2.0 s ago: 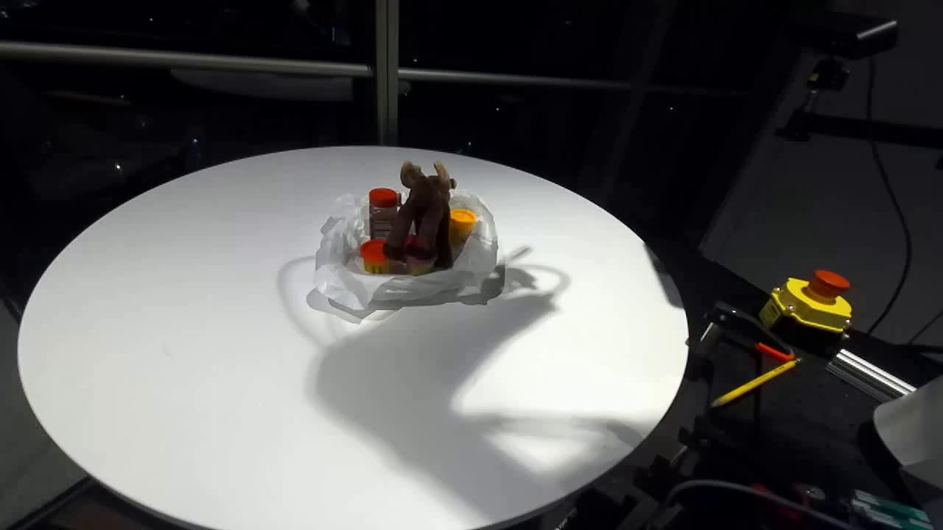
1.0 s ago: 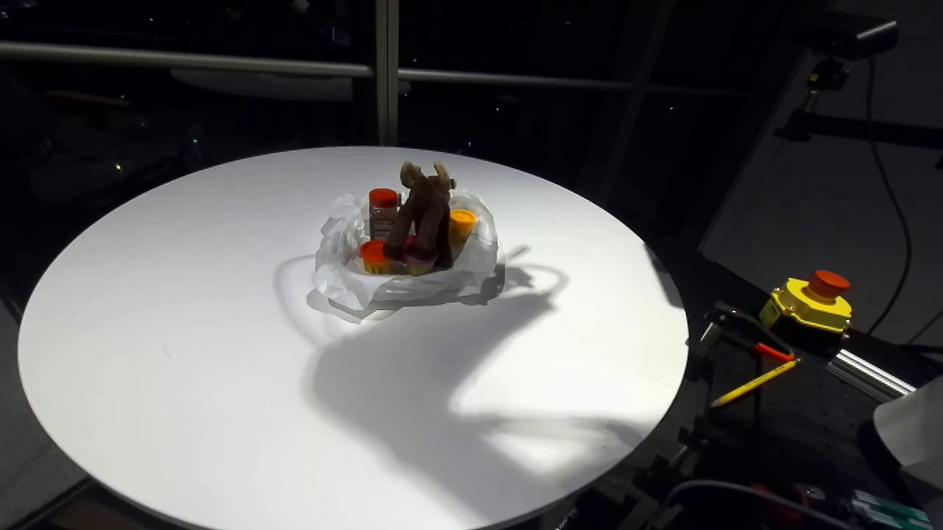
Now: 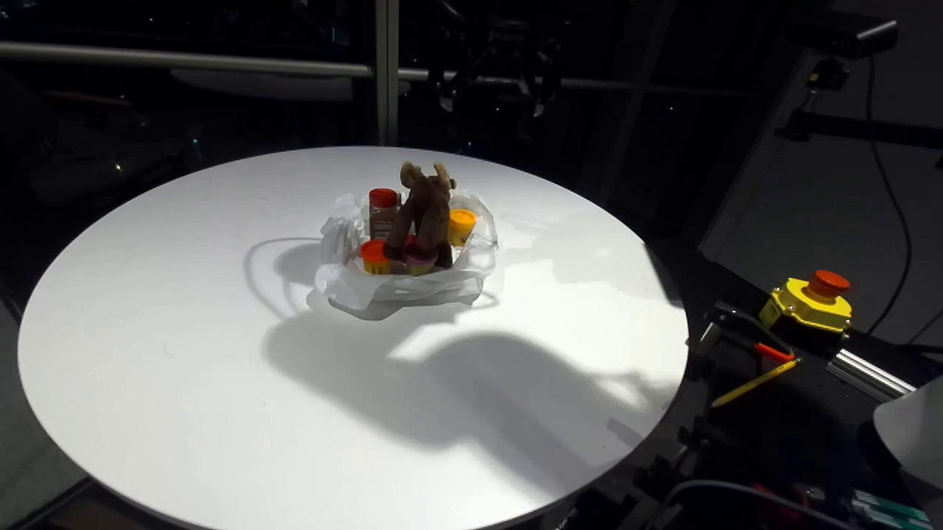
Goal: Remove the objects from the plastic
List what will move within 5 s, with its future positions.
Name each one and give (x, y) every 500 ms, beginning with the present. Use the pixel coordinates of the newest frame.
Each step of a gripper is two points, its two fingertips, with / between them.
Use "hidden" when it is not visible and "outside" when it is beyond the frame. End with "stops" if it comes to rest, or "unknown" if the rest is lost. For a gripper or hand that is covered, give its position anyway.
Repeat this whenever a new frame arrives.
brown plush animal: (421, 219) (421, 219) (421, 219) (424, 215) (476, 176) (559, 183) (574, 221) (561, 241) stops
gripper: (522, 134)/(457, 132) (469, 180)/(408, 177) (456, 201)/(407, 199) (442, 205)/(425, 204) (479, 164)/(472, 163) (577, 163)/(570, 163) (590, 202)/(572, 206) (567, 167)/(520, 178) (502, 190)/(450, 200) (464, 197)/(410, 205) (460, 217)/(408, 220)

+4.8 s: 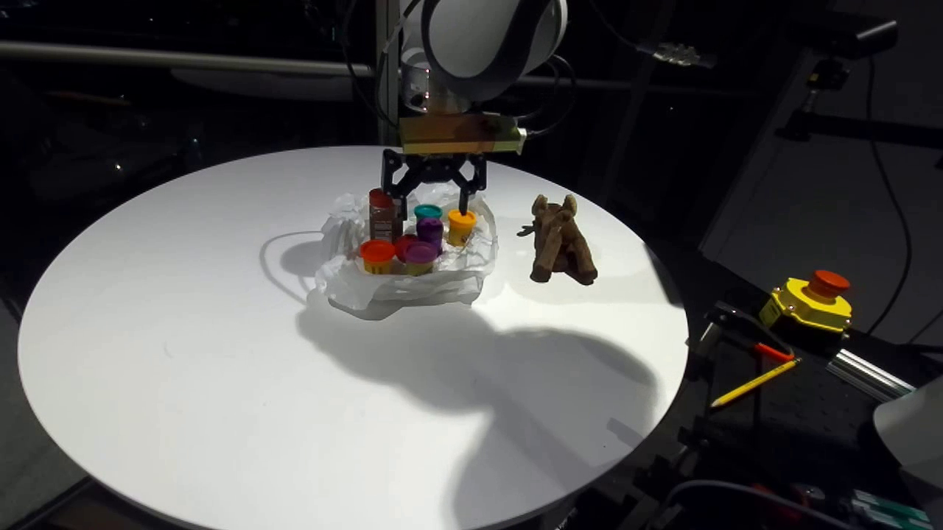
purple plastic toy: (429, 237) (429, 237) (432, 238) (435, 239) (440, 229) (484, 195) (522, 263) (526, 291) stops
gripper: (460, 212)/(407, 217) (459, 218)/(408, 219) (446, 219)/(408, 218) (451, 233)/(419, 233) (452, 230)/(427, 230) (495, 195)/(467, 193) (543, 263)/(516, 269) (538, 271)/(499, 280) (511, 202)/(458, 214) (469, 239)/(420, 263) (448, 246)/(401, 273)

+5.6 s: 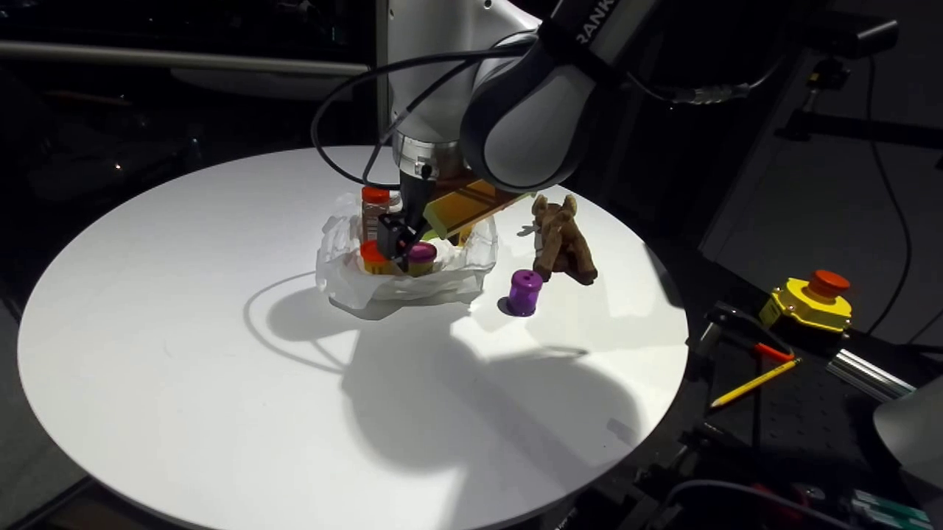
play-doh tub with magenta lid: (420, 261) (436, 241) (451, 221) (467, 208) (484, 278) (492, 317) stops
gripper: (449, 242)/(404, 268) (438, 249)/(409, 266) (444, 238)/(419, 251) (485, 190)/(458, 206) (519, 262)/(492, 283) (506, 300)/(477, 318) (499, 264)/(446, 293) (446, 227)/(384, 247) (430, 245)/(367, 249) (411, 244)/(351, 243) (407, 251)/(362, 252)

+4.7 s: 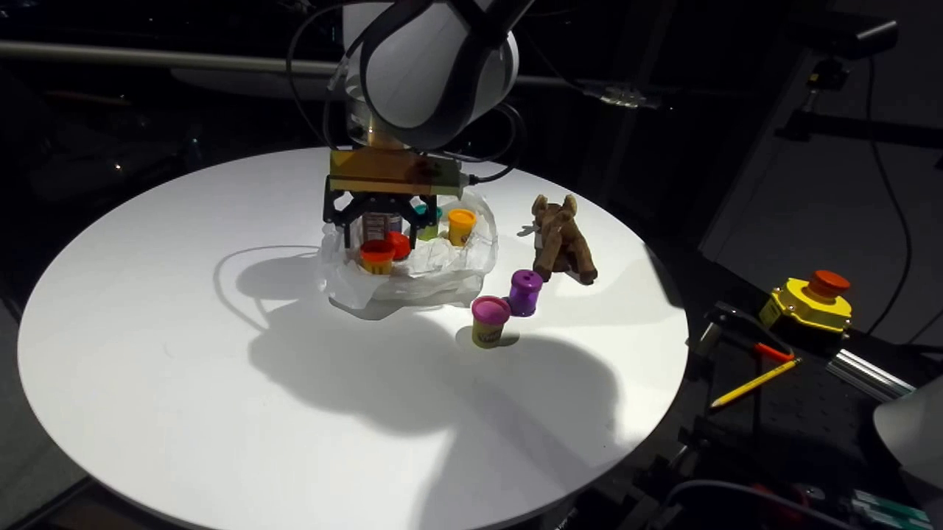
play-doh tub with red lid: (377, 259) (381, 257) (399, 280) (424, 316) (443, 346) (444, 358) stops
gripper: (409, 245)/(351, 245) (402, 253)/(370, 253) (411, 231)/(377, 234) (450, 263)/(413, 279) (457, 324)/(421, 346) (459, 296)/(402, 333) (459, 220)/(411, 254) (457, 196)/(418, 221) (452, 203)/(413, 223) (448, 203)/(409, 221) (440, 215)/(415, 227)

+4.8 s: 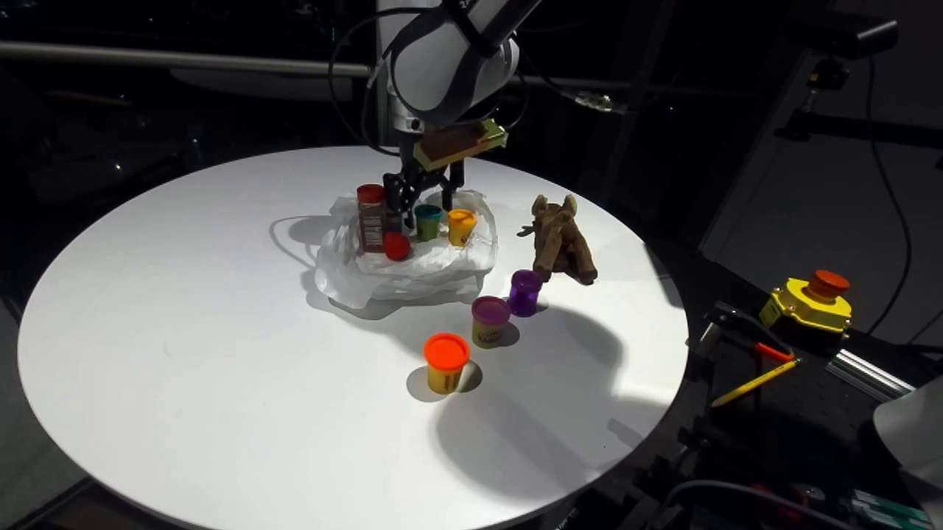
play-doh tub with teal lid: (427, 222) (427, 211) (453, 190) (510, 201) (592, 277) (590, 296) stops
gripper: (446, 209)/(411, 226) (438, 212)/(417, 222) (462, 177)/(439, 185) (522, 193)/(499, 203) (601, 266)/(579, 280) (604, 289)/(580, 298) (608, 266)/(568, 284) (544, 193)/(498, 211) (485, 201)/(447, 231) (466, 187)/(440, 220) (468, 184)/(448, 215)

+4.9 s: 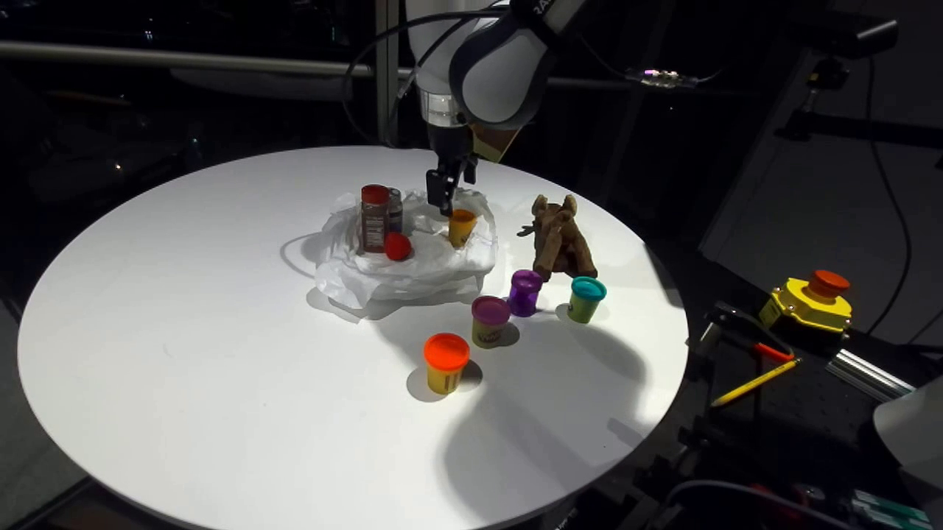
play-doh tub with yellow-orange lid: (460, 227) (460, 227) (460, 227) (460, 227) (461, 227) (461, 226) (470, 190) (523, 194) (547, 270) (566, 346) (554, 345)
gripper: (468, 182)/(448, 214) (457, 184)/(438, 214) (449, 200)/(433, 230) (456, 207)/(440, 237) (459, 209)/(443, 238) (459, 216)/(451, 233) (470, 181)/(458, 196) (522, 181)/(507, 198) (581, 281)/(565, 306) (565, 326)/(545, 352) (560, 317)/(538, 343)

